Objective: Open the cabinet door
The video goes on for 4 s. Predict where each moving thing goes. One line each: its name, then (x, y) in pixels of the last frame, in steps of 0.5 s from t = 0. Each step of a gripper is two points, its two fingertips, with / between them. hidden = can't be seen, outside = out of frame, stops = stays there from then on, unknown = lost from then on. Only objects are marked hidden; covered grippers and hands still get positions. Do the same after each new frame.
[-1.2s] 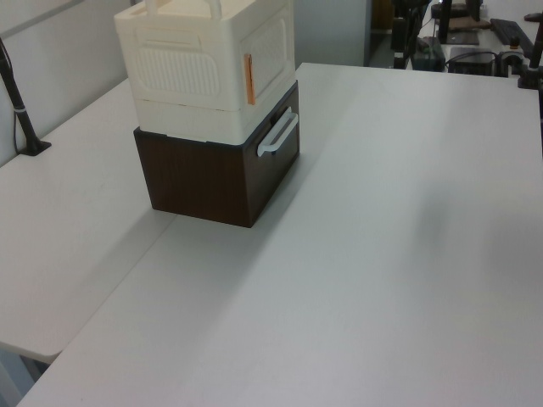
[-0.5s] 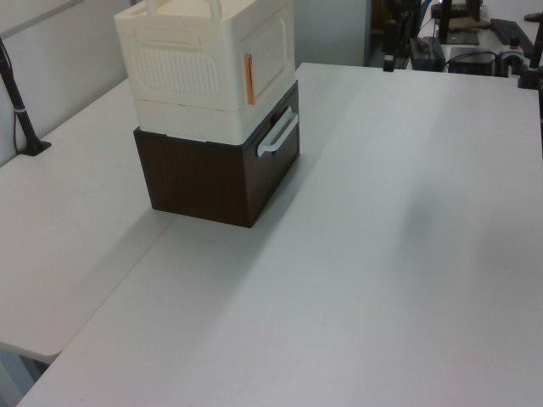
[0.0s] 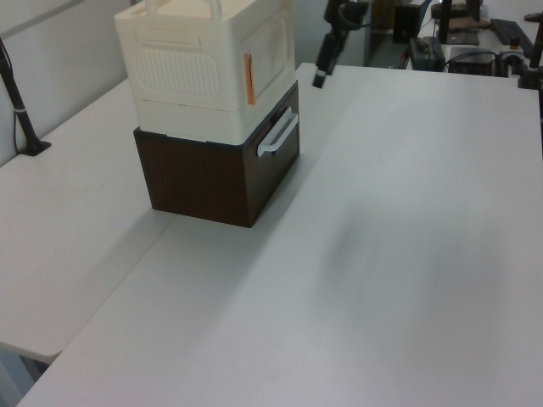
cream cabinet door with orange handle: (266, 59) (266, 59) (266, 59) (266, 59) (266, 59) (281, 60) (298, 60) (312, 58) (320, 56)
gripper: (326, 75)/(317, 87) (266, 55)/(256, 67) (255, 60)/(248, 71) (253, 65)/(248, 71) (251, 67)/(249, 70) (270, 69)/(269, 72) (360, 58)/(353, 67) (425, 49)/(413, 64) (430, 56)/(418, 71)

